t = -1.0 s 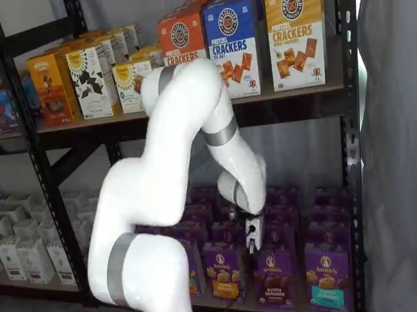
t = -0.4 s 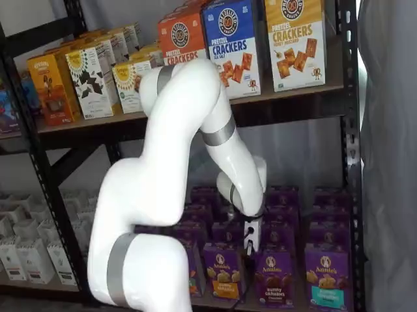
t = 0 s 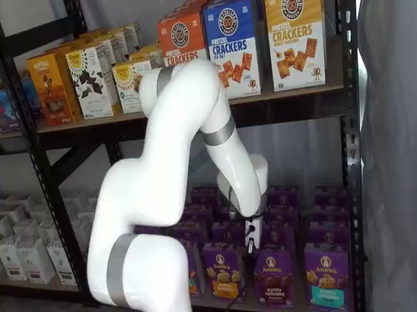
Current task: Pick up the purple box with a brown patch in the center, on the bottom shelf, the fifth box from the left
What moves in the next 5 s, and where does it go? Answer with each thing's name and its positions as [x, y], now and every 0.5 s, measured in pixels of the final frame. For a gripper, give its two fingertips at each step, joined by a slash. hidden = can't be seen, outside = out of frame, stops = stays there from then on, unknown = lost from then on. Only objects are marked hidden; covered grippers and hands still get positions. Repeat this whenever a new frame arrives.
gripper: [251, 262]/[255, 239] [255, 263]/[259, 240] [258, 265]/[261, 242] [259, 268]/[261, 245] [261, 270]/[263, 246] [262, 271]/[264, 247] [262, 268]/[264, 249] [262, 267]/[264, 250] [262, 267]/[263, 254] [262, 267]/[263, 256] [261, 267]/[262, 258]

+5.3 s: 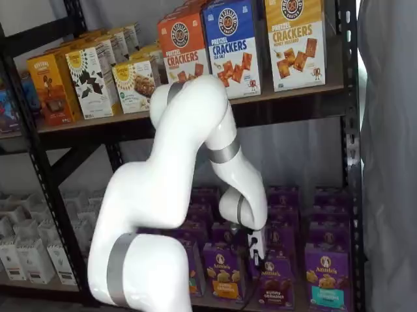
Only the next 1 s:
purple chocolate Bunny Grahams box: [274, 281] [268, 285] [262, 289]
gripper: [261, 267]/[262, 258] [256, 272]/[257, 264] [249, 271]/[250, 263]

